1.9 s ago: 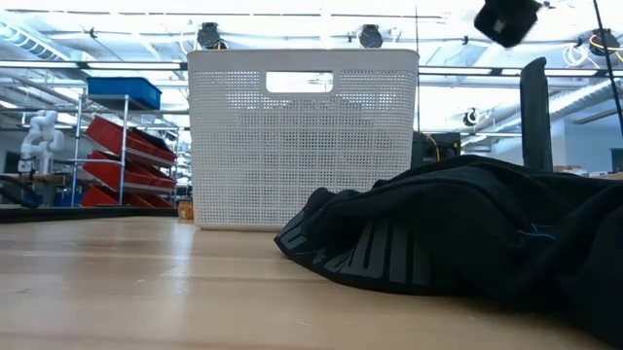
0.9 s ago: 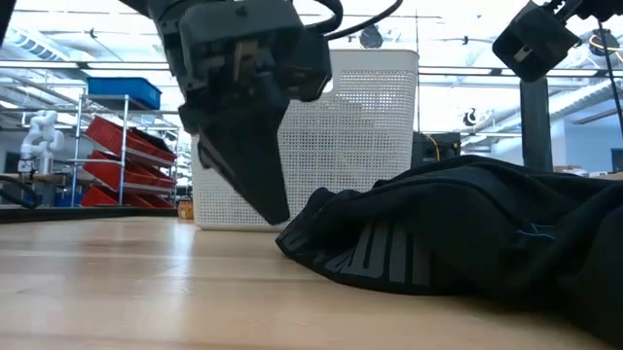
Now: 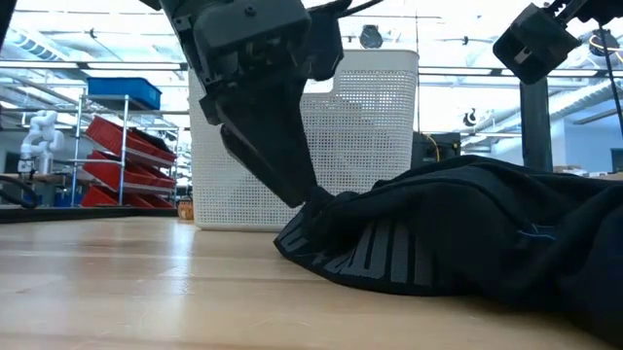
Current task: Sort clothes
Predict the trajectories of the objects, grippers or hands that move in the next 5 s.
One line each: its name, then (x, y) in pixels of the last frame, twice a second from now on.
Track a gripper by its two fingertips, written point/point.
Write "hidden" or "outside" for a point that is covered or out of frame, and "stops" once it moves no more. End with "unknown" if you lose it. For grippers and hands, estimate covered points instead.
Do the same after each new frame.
black Puma garment: (482, 238) (481, 238) (479, 235) (477, 165) (481, 154) (486, 143) (434, 131) (410, 138) (409, 141) (409, 140) (425, 151)
robot's left gripper: (299, 204)/(311, 198) (296, 223)/(301, 226) (306, 243)/(310, 245) (353, 58)/(353, 56) outside outside outside outside outside stops
robot's right gripper: outside/(526, 28) outside/(526, 28) outside/(526, 29) outside/(522, 11) outside outside outside outside/(538, 79) (521, 195)/(458, 197) (496, 255)/(456, 242) (469, 140)/(468, 140)

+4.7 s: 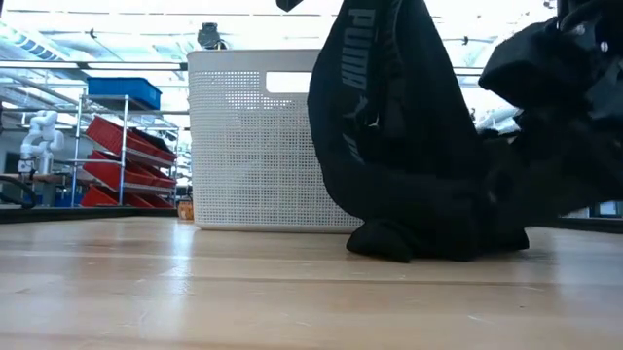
black Puma garment: (409, 139) (435, 160) (462, 181) (458, 183) (456, 183) (452, 180) (448, 177) (475, 148) (464, 81) (405, 4) (353, 26)
robot's left gripper: outside outside outside outside outside outside outside outside (201, 89)/(200, 81) (189, 106)/(184, 100) (216, 92)/(213, 82)
robot's right gripper: (479, 236)/(464, 233) outside outside outside outside outside outside outside outside outside outside

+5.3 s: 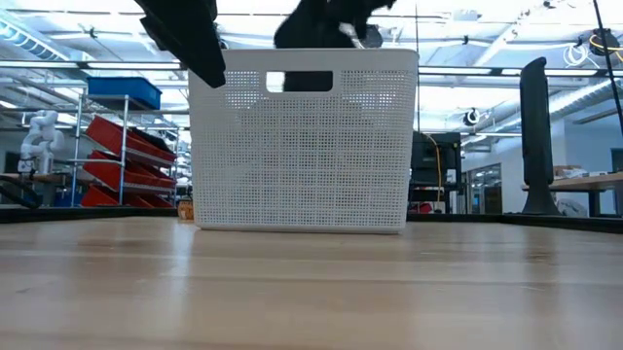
black Puma garment: (316, 63) (307, 109) stops
robot's left gripper: (222, 87)/(219, 76) (225, 87)/(221, 76) (233, 85)/(231, 76) (263, 61)/(263, 48) outside outside outside outside outside (165, 33)/(159, 18) (153, 28)/(146, 13)
robot's right gripper: (313, 10)/(313, 10) (304, 112)/(304, 112) (313, 66)/(317, 73) outside/(344, 10) outside outside outside outside/(506, 4) (522, 24)/(498, 50) (506, 67)/(487, 89) (504, 73)/(485, 94)

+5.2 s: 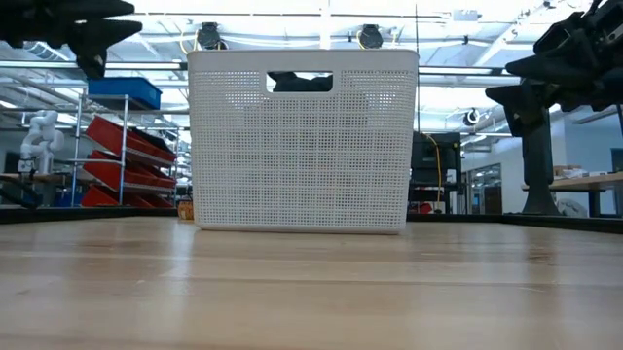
robot's left gripper: (146, 25)/(137, 9) (142, 41)/(130, 24) (113, 31)/(89, 10) (140, 54)/(124, 37) (152, 72)/(137, 58) (162, 82)/(152, 73) stops
robot's right gripper: (504, 73)/(485, 94) (503, 76)/(484, 96) (506, 67)/(485, 88) (500, 70)/(481, 90) (507, 73)/(485, 93) (505, 80)/(483, 98) (475, 112)/(468, 123) stops

